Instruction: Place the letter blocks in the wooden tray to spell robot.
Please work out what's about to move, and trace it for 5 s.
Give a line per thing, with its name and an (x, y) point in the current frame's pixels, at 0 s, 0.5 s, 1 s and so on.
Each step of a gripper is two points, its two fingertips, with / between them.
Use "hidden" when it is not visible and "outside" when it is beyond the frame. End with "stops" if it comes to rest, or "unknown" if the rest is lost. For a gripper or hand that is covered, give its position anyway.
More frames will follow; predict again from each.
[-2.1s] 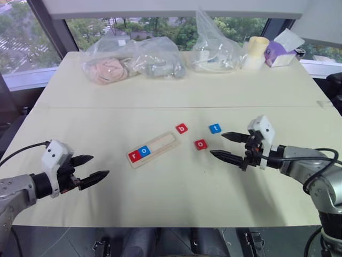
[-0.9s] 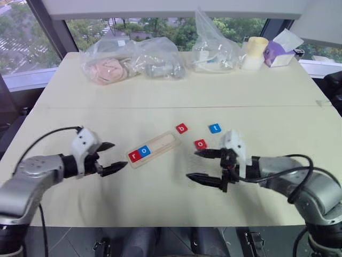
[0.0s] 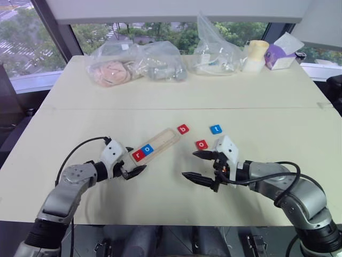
wooden tray: (155, 147) (154, 147) (153, 149) (159, 157) (166, 163) (164, 163) (161, 162) stops
red letter r block: (139, 155) (137, 156) (136, 156) (140, 158) (147, 161) (144, 162) (142, 161) stops
blue letter o block: (148, 150) (146, 150) (145, 152) (151, 156) (158, 161) (155, 161) (152, 161) stops
red letter b block: (183, 129) (182, 129) (182, 129) (182, 129) (181, 129) (178, 129) (176, 128) (175, 127) (211, 131) (215, 158) (215, 159)
red letter o block: (202, 145) (200, 145) (200, 145) (200, 145) (200, 145) (197, 145) (194, 143) stops
blue letter t block: (216, 130) (214, 129) (214, 129) (214, 129) (214, 129) hidden hidden (206, 126) stops
left gripper: (134, 149)/(147, 165) (134, 147)/(146, 165) (135, 149)/(143, 165) (141, 150)/(143, 171) (143, 147)/(143, 169) (112, 121)/(119, 140) (112, 118)/(128, 134) (112, 118)/(129, 133) (155, 133)/(166, 154) (163, 133)/(171, 155) (161, 137)/(167, 160)
right gripper: (192, 153)/(182, 173) (192, 150)/(181, 170) (198, 147)/(185, 165) (211, 146)/(198, 162) (214, 142)/(199, 156) (183, 116)/(166, 126) (177, 111)/(165, 125) (176, 120)/(169, 127) (212, 126)/(204, 132) (219, 151)/(209, 154) (225, 146)/(209, 152)

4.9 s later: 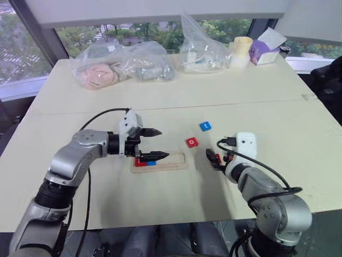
red letter b block: (215, 159) (216, 160) (217, 160) (191, 147) (169, 155) (162, 160) stops
red letter o block: (193, 142) (193, 142) (193, 142) (193, 142) hidden (193, 142) hidden (194, 142) (193, 142) (193, 142) (210, 152)
left gripper: (162, 133)/(169, 154) (158, 153)/(158, 182) (152, 167)/(154, 196) (130, 160)/(136, 185) (127, 157)/(135, 182) (127, 158)/(136, 183) (128, 157)/(137, 181) (136, 134)/(146, 158) (152, 137)/(161, 162) (153, 139)/(162, 164) (162, 144)/(169, 169)
right gripper: (224, 146)/(207, 149) (228, 146)/(218, 167) (216, 147)/(214, 168) (191, 140)/(189, 153) (169, 149)/(167, 161) (163, 153)/(160, 166) (161, 144)/(158, 166) (194, 115)/(178, 128) (194, 134)/(181, 145) (193, 135)/(189, 143) (211, 146)/(203, 150)

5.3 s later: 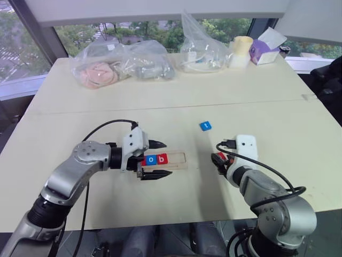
red letter o block: (220, 157) (217, 156) (218, 156) (219, 155) (192, 152) (177, 155) (174, 159) (174, 158) (174, 156) stops
left gripper: (167, 146)/(173, 172) (163, 148)/(167, 175) (159, 154)/(162, 182) (157, 156)/(160, 186) (139, 156)/(144, 182) (133, 157)/(141, 182) (135, 157)/(143, 183) (137, 156)/(145, 181) (138, 155)/(146, 180) stops
right gripper: (222, 152)/(212, 154) (229, 140)/(215, 156) (225, 144)/(217, 164) (220, 150)/(214, 160) (192, 146)/(188, 158) (176, 148)/(174, 161) (172, 148)/(171, 167) (172, 142)/(173, 166) (175, 133)/(175, 158) (181, 129)/(179, 153) (181, 129)/(179, 153)

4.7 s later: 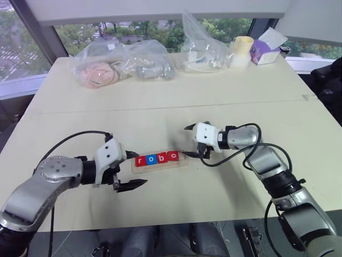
red letter b block: (162, 157) (162, 157) (159, 158) (155, 158) stops
red letter o block: (173, 156) (173, 156) (169, 156) (166, 157) stops
blue letter t block: hidden (206, 126) (206, 126) (206, 126) (206, 126) (206, 126) (207, 124) (213, 143) (212, 155) (213, 158) (213, 158)
left gripper: (139, 155)/(148, 180) (139, 155)/(148, 180) (140, 154)/(149, 178) (142, 154)/(151, 178) (135, 132)/(144, 156) (148, 127)/(159, 148) (151, 126)/(163, 146) (162, 139)/(170, 162) (165, 142)/(172, 166) (163, 146)/(169, 172) (158, 153)/(162, 181)
right gripper: (184, 129)/(181, 152) (178, 129)/(177, 153) (175, 129)/(174, 153) (172, 130)/(170, 154) (205, 106)/(190, 122) (209, 114)/(198, 127) (207, 117)/(201, 125) (214, 138)/(207, 143) (217, 143)/(199, 152) (216, 143)/(201, 158) (214, 143)/(209, 165)

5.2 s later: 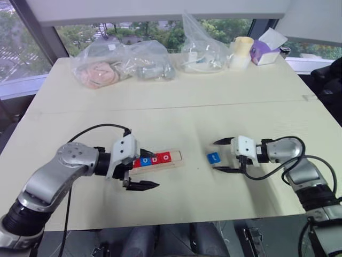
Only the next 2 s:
blue letter t block: (214, 158) (200, 153) (180, 148) (176, 154) (174, 155)
left gripper: (156, 156)/(160, 185) (147, 155)/(152, 182) (136, 153)/(142, 178) stops
right gripper: (213, 143)/(212, 168) (198, 147)/(198, 159) (178, 142)/(179, 153) (174, 148)/(175, 159) (173, 148)/(174, 160)

